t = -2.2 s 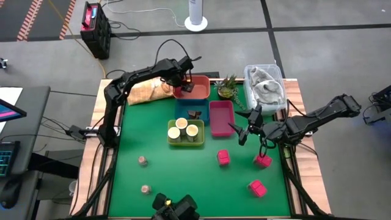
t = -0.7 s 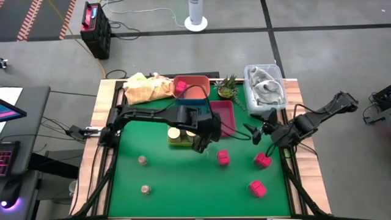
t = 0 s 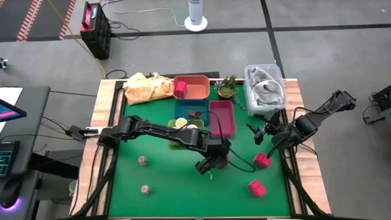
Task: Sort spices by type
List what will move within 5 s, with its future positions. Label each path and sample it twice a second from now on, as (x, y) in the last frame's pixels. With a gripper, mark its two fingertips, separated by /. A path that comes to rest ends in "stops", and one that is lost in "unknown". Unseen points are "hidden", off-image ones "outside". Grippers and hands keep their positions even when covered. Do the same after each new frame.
pink spice container: (223, 158) (223, 158) (223, 158) (223, 158) (222, 158) (221, 159) hidden (219, 134) (204, 98) (197, 87) (193, 85)
robot's left gripper: (225, 157)/(216, 166) (230, 156)/(222, 165) (228, 157)/(219, 165) (226, 155)/(217, 163) (226, 151)/(218, 160) (222, 155)/(214, 164) (220, 157)/(215, 164) (220, 138)/(216, 146) (205, 89)/(208, 97) (189, 74)/(195, 78) (189, 79)/(195, 82)

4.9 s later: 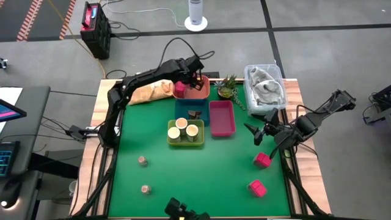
pink spice container: (194, 84) (192, 87) (190, 89) stops
pink spice container: (262, 161) (262, 161) (262, 161) (262, 161) (262, 161) (262, 161) hidden hidden (262, 161) (262, 161) (255, 157)
robot's left gripper: (188, 78)/(195, 82) (189, 82)/(195, 85) (186, 83)/(194, 86) (188, 77)/(197, 82) (224, 102)/(224, 114) (228, 150)/(222, 161) (222, 161)/(217, 172) (214, 159)/(209, 170) (211, 160)/(206, 172) (212, 150)/(208, 162) (214, 145)/(211, 157)
robot's right gripper: (244, 124)/(251, 114) (243, 126)/(250, 116) (244, 127)/(250, 117) (244, 127)/(250, 117) (246, 129)/(252, 118) (244, 133)/(250, 123) (248, 157)/(255, 146) (260, 164)/(269, 151) (265, 168)/(274, 155) (266, 168)/(273, 157) (260, 161)/(264, 154)

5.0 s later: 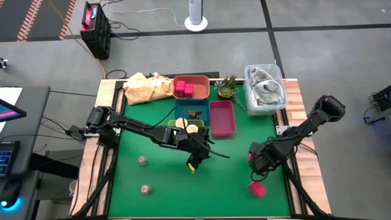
pink spice container: (255, 157) (234, 151) (228, 149) (227, 149) (227, 149) (227, 149) (227, 149) (227, 150) (228, 148) (230, 141) (225, 115)
robot's left gripper: (214, 145)/(211, 157) (217, 145)/(216, 157) (223, 142)/(224, 156) (229, 137)/(232, 150) (229, 139)/(232, 152) (229, 140)/(232, 153) (228, 140)/(232, 153) (227, 143)/(230, 156) (229, 144)/(229, 152) (231, 135)/(230, 144) (219, 102)/(221, 110)
robot's right gripper: (260, 161)/(264, 154) (238, 155)/(240, 149) (242, 147)/(245, 138) (246, 146)/(251, 135) (247, 149)/(253, 138) (250, 149)/(255, 137) (250, 150)/(254, 138) (249, 151)/(253, 139) (248, 151)/(253, 140) (249, 154)/(254, 143) (244, 151)/(249, 140)

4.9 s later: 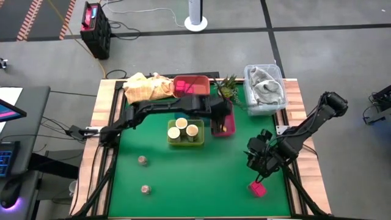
pink spice container: (225, 115) hidden (202, 92) (201, 92) stops
robot's left gripper: (222, 110)/(223, 118) (212, 82)/(216, 89) (206, 82)/(211, 87) (201, 81)/(208, 85) (195, 81)/(204, 85) (203, 75)/(210, 84) (218, 114)/(218, 125) (218, 127)/(215, 139) (215, 138)/(211, 149) (208, 128)/(206, 140) (204, 125)/(203, 137)
robot's right gripper: (244, 152)/(249, 141) (242, 149)/(248, 139) (243, 155)/(247, 143) (244, 157)/(248, 146) (243, 158)/(247, 147) (246, 159)/(250, 147) (250, 169)/(255, 158) (249, 182)/(255, 171) (252, 195)/(263, 182) (253, 198)/(264, 185) (259, 200)/(268, 190)

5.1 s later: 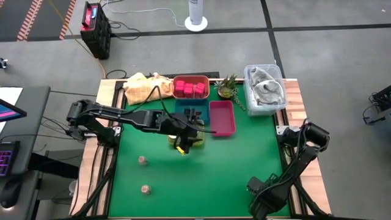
pink spice container: hidden (250, 176) (248, 173) (245, 169) (241, 166) (232, 161) (226, 159) stops
robot's left gripper: (204, 127)/(203, 139) (206, 136)/(204, 148) (210, 141)/(206, 153) (212, 144)/(208, 156) (207, 143)/(204, 154) (205, 141)/(203, 153) (209, 146)/(208, 158) (226, 153)/(225, 168) (230, 148)/(230, 164) stops
robot's right gripper: (261, 199)/(268, 190) (257, 187)/(263, 178) (252, 177)/(255, 170) (250, 170)/(254, 161) (246, 170)/(252, 161) (231, 167)/(238, 160) (235, 169)/(241, 161) (241, 157)/(249, 149) (248, 154)/(256, 146) (243, 144)/(251, 137) (244, 144)/(252, 137)

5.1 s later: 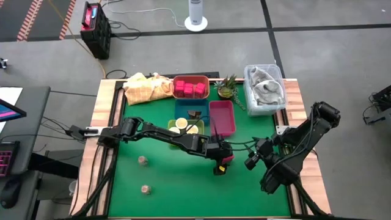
pink spice container: (226, 158) (226, 157) (226, 156) (224, 147) (220, 124) (210, 90) (198, 65) (197, 71) (196, 76) (195, 81) (195, 82)
robot's left gripper: (228, 149)/(229, 165) (228, 146)/(230, 161) (227, 147)/(228, 161) (228, 149)/(228, 158) (227, 132)/(228, 141) (209, 84)/(213, 92) (200, 58)/(202, 66) (202, 67)/(203, 74) (199, 73)/(199, 81) stops
robot's right gripper: (244, 144)/(252, 137) (246, 148)/(254, 141) (247, 151)/(255, 144) (246, 157)/(253, 148) (250, 160)/(257, 152) (244, 149)/(252, 142) (243, 146)/(251, 138) (241, 145)/(249, 137) stops

